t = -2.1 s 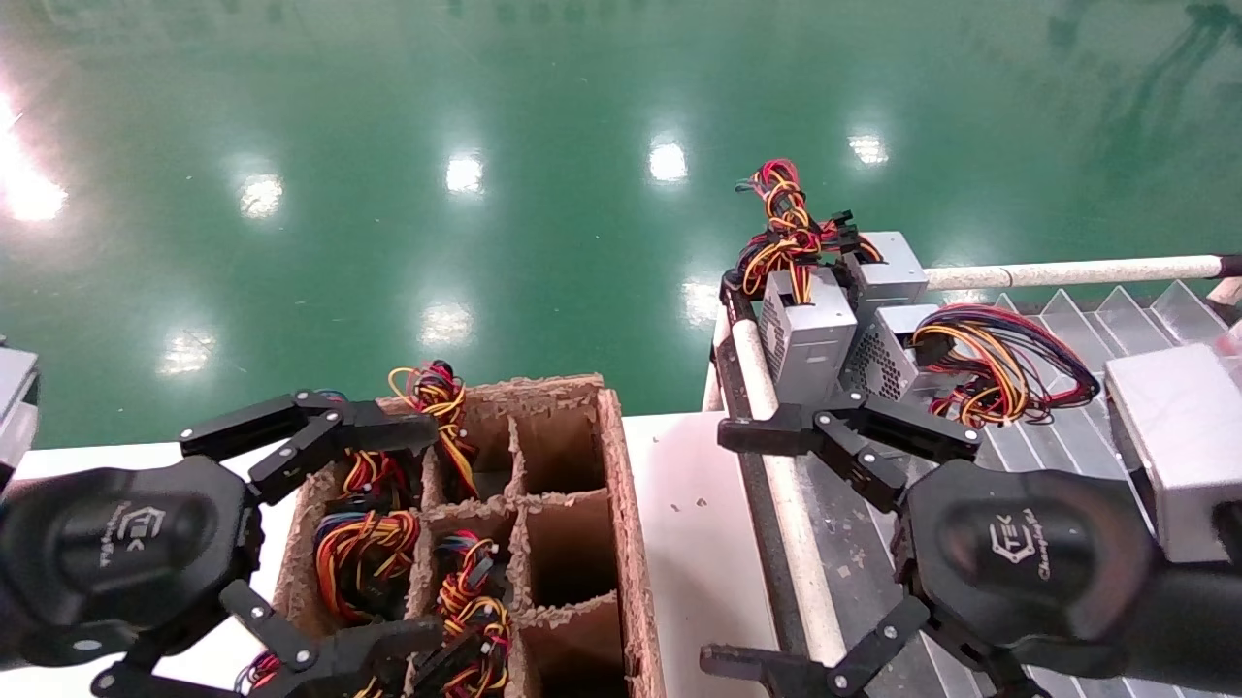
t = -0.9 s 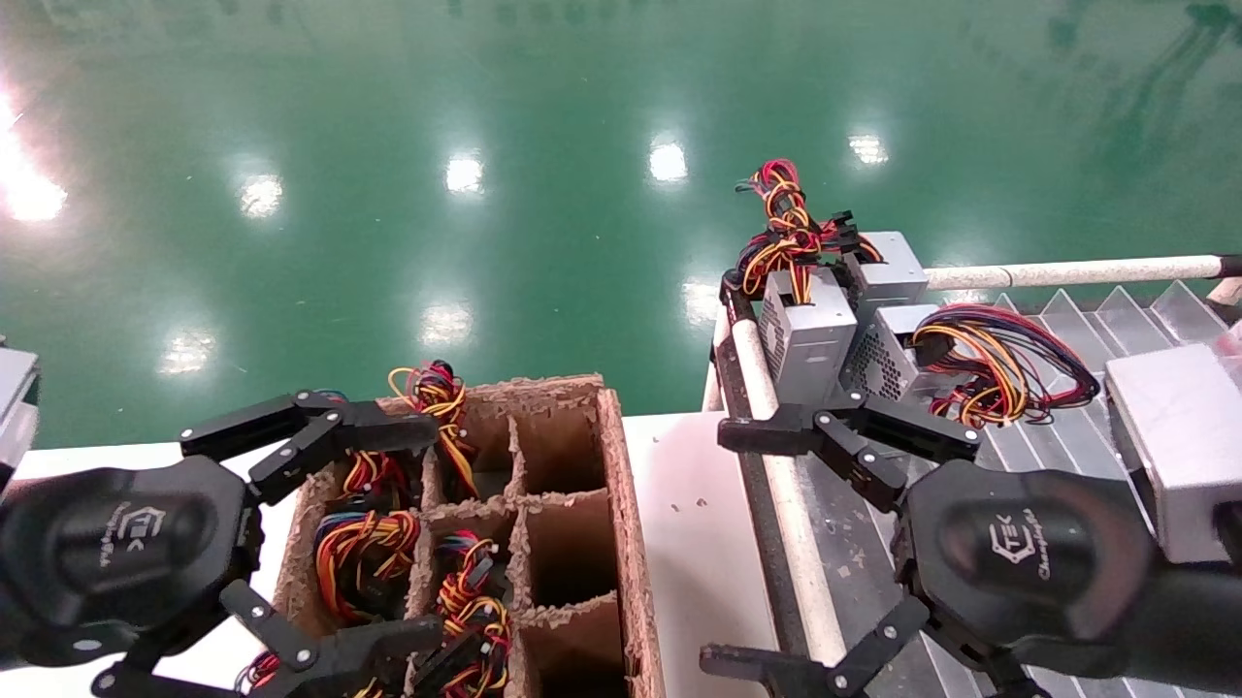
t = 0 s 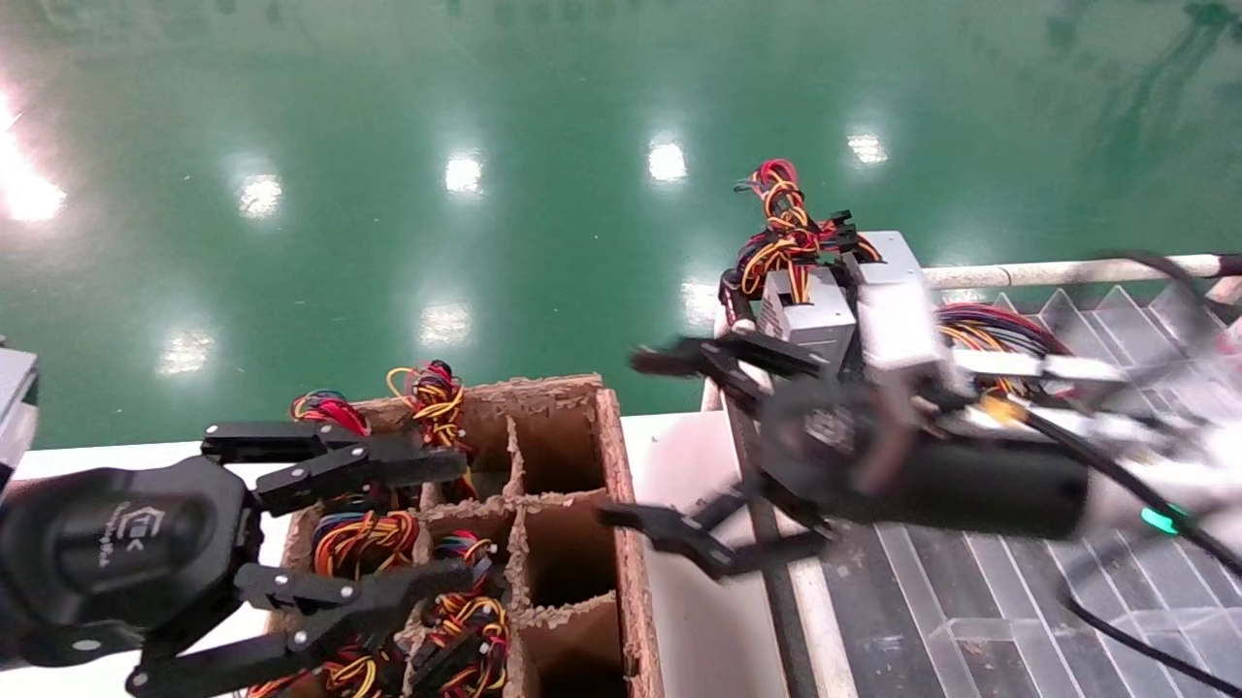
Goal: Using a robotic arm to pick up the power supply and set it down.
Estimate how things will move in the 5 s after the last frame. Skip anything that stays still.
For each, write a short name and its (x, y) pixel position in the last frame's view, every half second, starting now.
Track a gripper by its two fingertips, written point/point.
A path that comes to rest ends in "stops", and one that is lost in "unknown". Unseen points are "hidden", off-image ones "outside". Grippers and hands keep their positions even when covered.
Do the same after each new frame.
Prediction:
gray power supply with colored cables: (460, 452) (460, 452) (460, 452) (458, 453) (456, 454) (453, 431) (449, 403) (465, 367) (557, 302) (835, 340) (943, 383)
robot's left gripper: (458, 590)/(458, 461) (472, 545)/(472, 496) (474, 525)/(474, 514) stops
robot's right gripper: (627, 532)/(646, 409) (499, 405)/(537, 325) (429, 416)/(475, 344) (388, 460)/(436, 388) (383, 464)/(422, 410) (388, 444)/(407, 419) (367, 397)/(379, 381) (366, 255)/(375, 234) (510, 120)/(514, 90) (835, 172)/(839, 145) (948, 249)/(953, 228)

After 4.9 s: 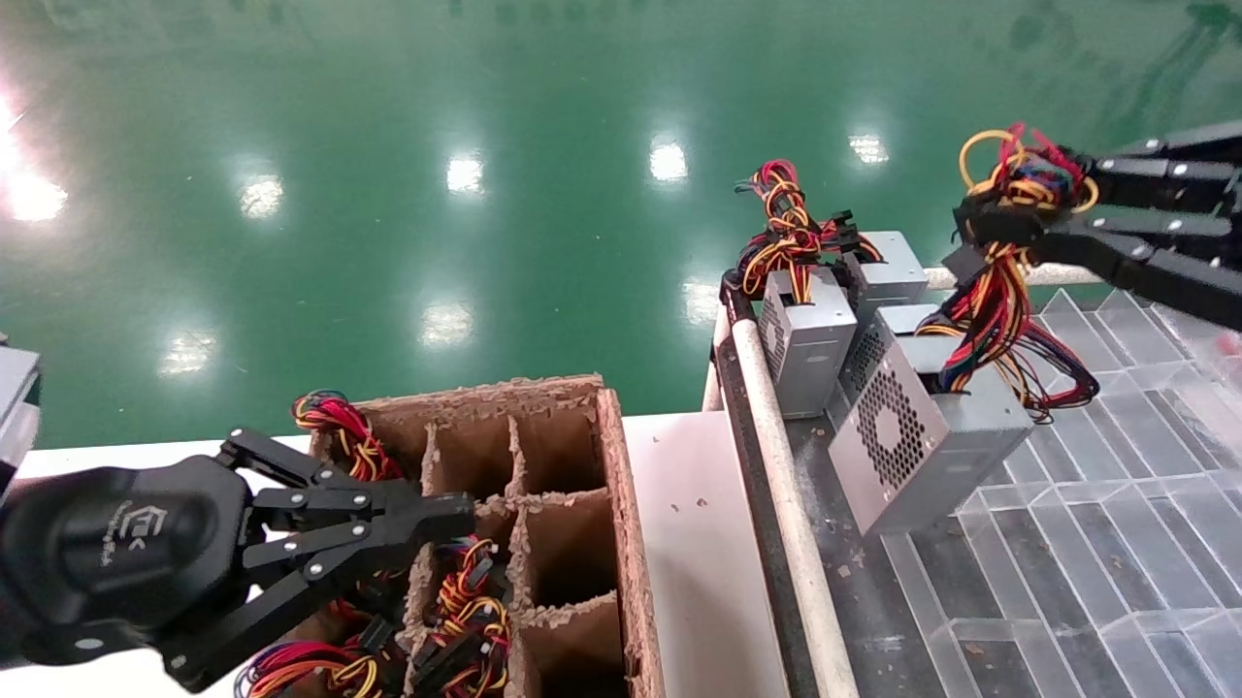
gray power supply with colored cables: (951, 382) (913, 386) (890, 379) (876, 365) (862, 350) (847, 353) (826, 366) (818, 371) stops
robot's right gripper: (948, 242)/(953, 220) (903, 254)/(909, 236) (893, 229)/(900, 213) (928, 201)/(936, 184) (874, 210)/(882, 195) (840, 214)/(848, 199) (790, 253)/(798, 240) (759, 275)/(768, 258) (743, 275)/(761, 234) (709, 284)/(735, 204) (689, 372)/(712, 273)

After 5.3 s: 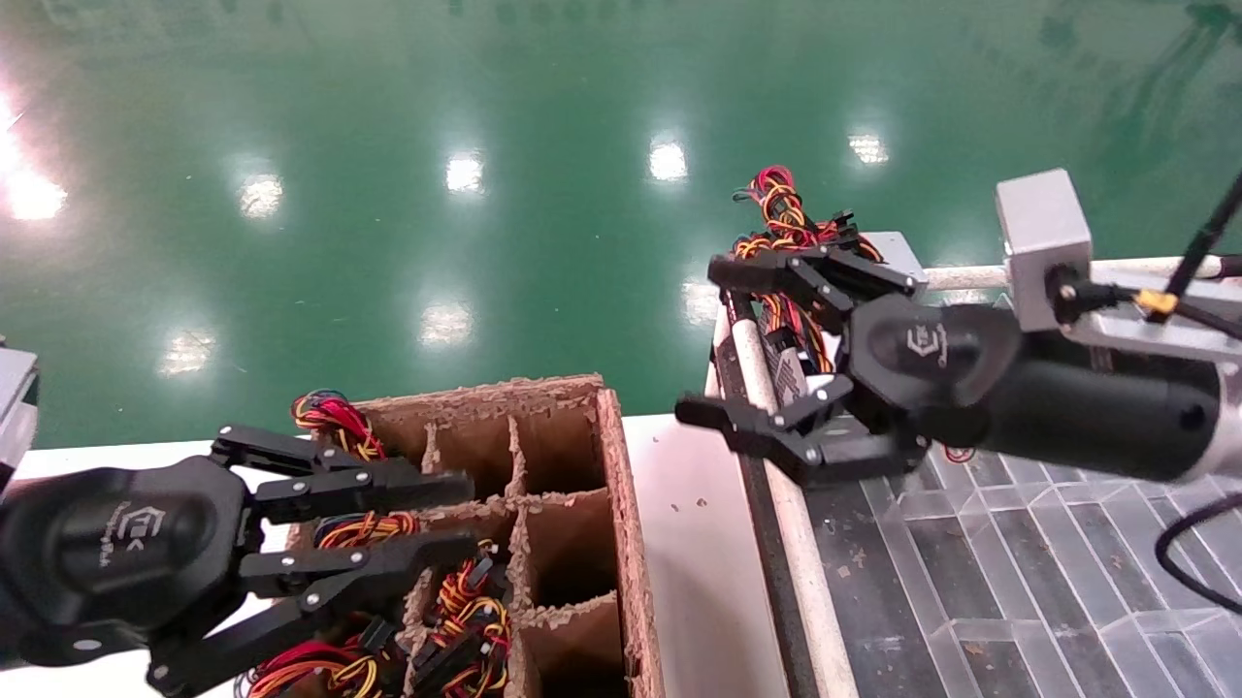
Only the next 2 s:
robot's left gripper: (474, 533)/(473, 506) (466, 571)/(465, 475) (446, 614)/(447, 445) (434, 632)/(437, 434) (434, 632)/(437, 434)
robot's right gripper: (687, 424)/(706, 313) (699, 528)/(710, 390) (718, 663)/(720, 485) (723, 696)/(724, 509) (721, 685)/(723, 501)

